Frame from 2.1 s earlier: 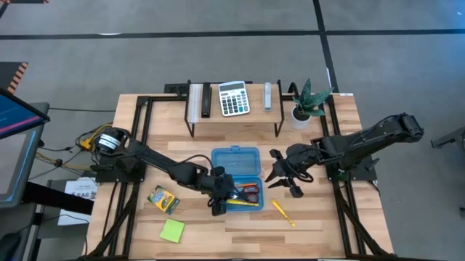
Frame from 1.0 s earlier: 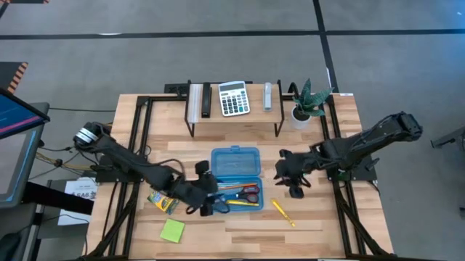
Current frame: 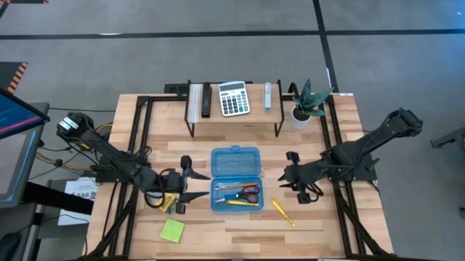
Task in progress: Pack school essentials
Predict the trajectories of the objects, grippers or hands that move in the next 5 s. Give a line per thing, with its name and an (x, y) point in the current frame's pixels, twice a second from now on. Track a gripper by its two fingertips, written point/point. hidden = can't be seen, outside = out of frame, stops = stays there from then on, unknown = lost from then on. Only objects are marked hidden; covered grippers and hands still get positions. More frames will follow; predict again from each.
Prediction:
yellow highlighter: (283, 213) (283, 213) (283, 213) (283, 213) (284, 212) (286, 210) (287, 208) (288, 205) (288, 202) (288, 199) (288, 197)
robot's left gripper: (211, 180)/(210, 192) (208, 187)/(206, 200) (202, 181)/(200, 194) (201, 181)/(199, 193) stops
robot's right gripper: (280, 187)/(279, 180) (281, 194)/(280, 187) (275, 207)/(274, 201) (277, 203)/(277, 194) (275, 204)/(276, 195) (275, 204)/(276, 196) (276, 202)/(277, 194) (278, 205)/(279, 197) (280, 197)/(280, 194) (278, 193)/(278, 190) (276, 190)/(276, 188)

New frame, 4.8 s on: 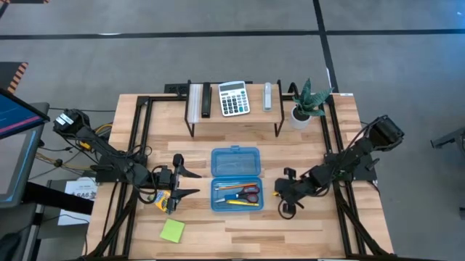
yellow highlighter: (288, 197) hidden (261, 190) (243, 196) (240, 203) stops
robot's left gripper: (202, 178)/(200, 190) (202, 178)/(200, 190) (202, 178)/(200, 190) (202, 178)/(200, 190) (202, 178)/(200, 189) (201, 188)/(199, 200) (203, 217)/(201, 228) (192, 220)/(192, 229) (186, 229)/(186, 238) (177, 233)/(178, 242) (172, 236)/(173, 245)
robot's right gripper: (277, 192)/(277, 189) (272, 189)/(272, 186) (249, 189)/(249, 186) (232, 197)/(232, 194) (231, 200)/(230, 189) (245, 200)/(243, 191) (250, 201)/(248, 192) stops

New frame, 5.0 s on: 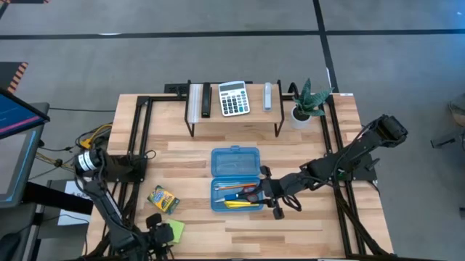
green sticky note pad: (172, 231) (173, 231) (175, 229) (193, 219) (221, 202) (223, 196) stops
yellow crayon box: (163, 199) (163, 199) (163, 199) (163, 199) (163, 199) (163, 199) (163, 199) (163, 199) (163, 199) (164, 200) (174, 208)
robot's left gripper: (172, 236)/(173, 245) (173, 232)/(174, 241) (177, 235)/(177, 235) (192, 222)/(192, 222) (219, 203)/(219, 203) (228, 196)/(227, 197) (219, 190)/(218, 199) (181, 188)/(182, 197) (150, 179)/(155, 186) (146, 182)/(150, 188) (158, 195)/(162, 201)

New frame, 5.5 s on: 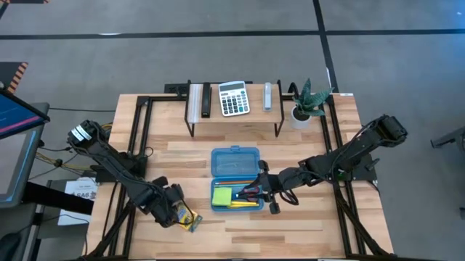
robot's left gripper: (174, 199)/(176, 207) (189, 204)/(187, 215) (192, 204)/(187, 220) (192, 202)/(184, 219) (187, 202)/(179, 218) (189, 206)/(180, 221) (191, 209)/(182, 226) (192, 210)/(182, 228) (194, 207)/(186, 223) (193, 205)/(188, 218) (214, 194)/(210, 207)

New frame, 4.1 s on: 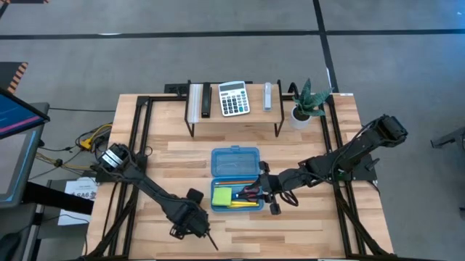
robot's left gripper: (194, 207)/(187, 222) (195, 204)/(190, 217) (218, 190)/(214, 204) (232, 188)/(229, 201) (235, 184)/(232, 201) (233, 180)/(230, 197) (221, 174)/(221, 186) (205, 158)/(205, 158) (206, 160)/(206, 160) (210, 159)/(210, 159) (214, 158)/(214, 158)
robot's right gripper: (249, 198)/(247, 189) (249, 198)/(247, 189) (257, 194)/(256, 184) (263, 192)/(262, 183) (263, 192)/(262, 183) (264, 192)/(262, 182) (265, 176)/(266, 168) (268, 158)/(270, 153) (267, 156)/(267, 155) (260, 155)/(260, 155) (260, 154)/(260, 154)

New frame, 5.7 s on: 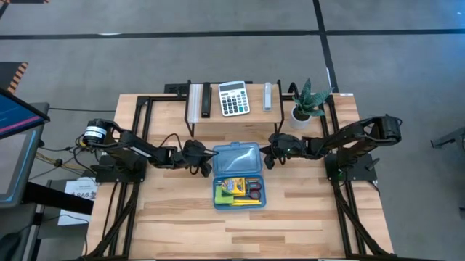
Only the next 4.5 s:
yellow highlighter: (246, 204) (242, 205) (240, 205) (240, 205) (240, 205) (240, 205) (239, 212) (237, 219) (235, 229) (232, 240)
green sticky note pad: (225, 195) (222, 195) (220, 196) (220, 196) (220, 196) (220, 196) (219, 201) (217, 207) (215, 215) (212, 224)
yellow crayon box: (232, 186) (230, 187) (229, 187) (229, 187) (229, 187) (229, 187) (228, 193) (227, 199) (226, 207) (224, 216)
blue plastic pencil case: (238, 176) (236, 177) (235, 178) (235, 178) (235, 178) (235, 178) (235, 182) (235, 187) (233, 197) (231, 207)
robot's left gripper: (214, 156)/(214, 156) (214, 154)/(214, 154) (216, 153)/(216, 153) (206, 152)/(206, 152) (207, 153)/(207, 153) (207, 154)/(207, 154) (210, 154)/(210, 154) (217, 154)/(217, 154) (221, 157)/(221, 157) (220, 164)/(220, 164)
robot's right gripper: (258, 152)/(259, 151) (258, 152)/(258, 151) (257, 153)/(257, 153) (262, 148)/(263, 148) (263, 148)/(263, 148) (255, 153)/(256, 153) (254, 154)/(254, 153) (253, 153)/(253, 153) (247, 159)/(247, 159) (240, 175)/(240, 175)

